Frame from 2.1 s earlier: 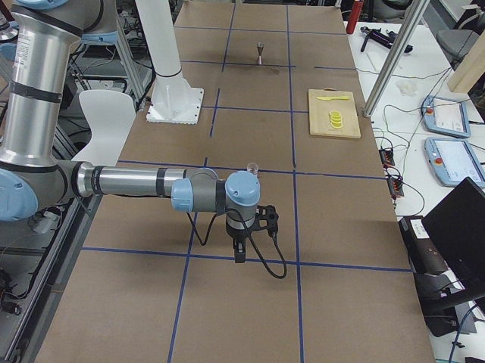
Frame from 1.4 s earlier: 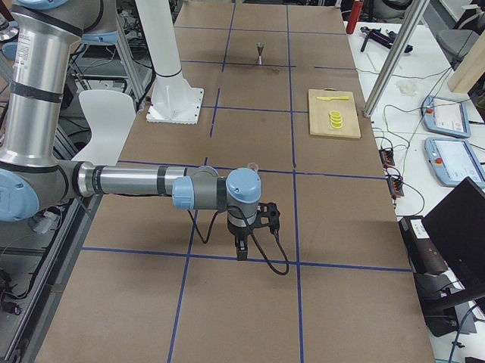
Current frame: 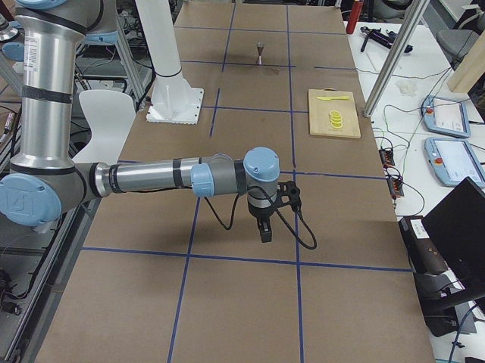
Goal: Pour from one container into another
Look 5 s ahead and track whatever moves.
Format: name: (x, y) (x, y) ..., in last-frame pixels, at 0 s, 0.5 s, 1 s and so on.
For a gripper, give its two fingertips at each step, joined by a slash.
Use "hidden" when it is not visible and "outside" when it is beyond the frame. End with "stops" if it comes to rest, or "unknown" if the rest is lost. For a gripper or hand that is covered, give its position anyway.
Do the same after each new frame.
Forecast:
robot's left gripper: outside outside outside (278, 11)/(272, 15) (271, 28)/(266, 32) (270, 36)/(266, 41) (263, 42)/(261, 48) (259, 45)/(257, 52) (259, 50)/(257, 57) (259, 53)/(258, 60) (260, 55)/(259, 60)

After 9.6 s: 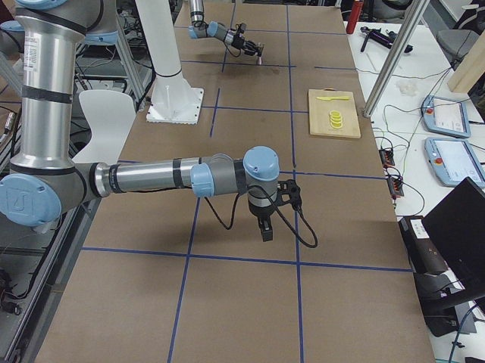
steel jigger: (260, 54) (260, 54) (260, 54) (260, 53) (260, 53) (260, 50) (259, 47) (257, 48) (256, 50) (261, 62) (263, 68)
robot's left gripper: (260, 56)/(259, 59) (260, 57)/(259, 59) (260, 57)/(259, 60) (260, 57)/(259, 60) (260, 57)/(259, 59) (260, 54)/(259, 55) (259, 51)/(257, 52) (255, 53)/(253, 55) (256, 55)/(253, 57) (261, 67)/(258, 68) (266, 82)/(262, 82)
robot's right gripper: (260, 212)/(266, 237) (260, 212)/(265, 237) (260, 213)/(265, 237) (260, 213)/(265, 237) (260, 212)/(265, 237) (260, 212)/(265, 237) (260, 213)/(265, 237) (260, 212)/(266, 237) (262, 210)/(268, 235) (271, 203)/(276, 227) (279, 194)/(284, 218)

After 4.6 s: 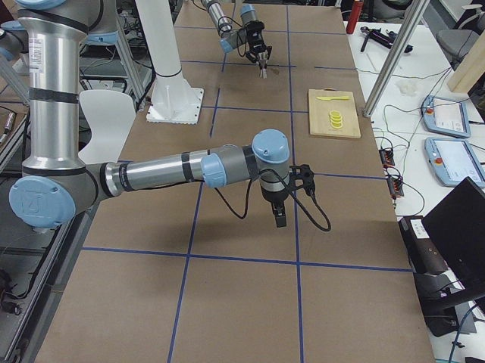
steel jigger: (262, 65) (264, 69) (265, 73) (267, 77) stops
robot's left gripper: (263, 72)/(259, 73) (266, 84)/(262, 84) stops
robot's right gripper: (275, 199)/(280, 224) (280, 189)/(284, 213) (282, 162)/(283, 183) (273, 142)/(271, 159) (263, 141)/(261, 157) (259, 148)/(256, 164) (255, 158)/(252, 173) (254, 161)/(251, 177) (255, 165)/(252, 179) (256, 171)/(255, 179) (256, 171)/(255, 178)

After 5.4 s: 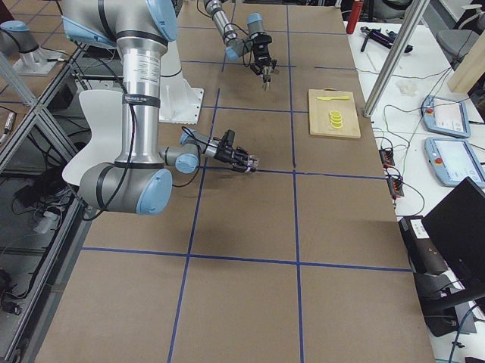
small clear glass cup: (253, 163) (256, 144) (258, 126) (260, 108) (263, 91) (266, 81) (268, 73) stops
robot's right gripper: (256, 163)/(256, 170) (257, 150)/(258, 156) (261, 132)/(263, 136) (264, 107)/(266, 111) (265, 90)/(268, 93) (266, 80)/(269, 81) (270, 76)/(273, 76) stops

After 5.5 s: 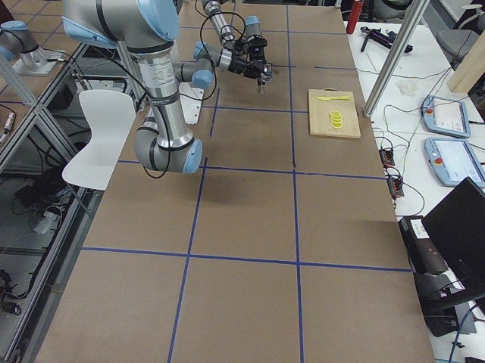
robot's right gripper: (268, 78)/(271, 74) (268, 76)/(272, 71) (269, 75)/(272, 70) (269, 75)/(273, 69) (269, 75)/(273, 68) (269, 75)/(273, 68) (270, 75)/(273, 68) (270, 75)/(273, 68) (269, 74)/(273, 67) (269, 70)/(273, 64) (268, 68)/(272, 64)

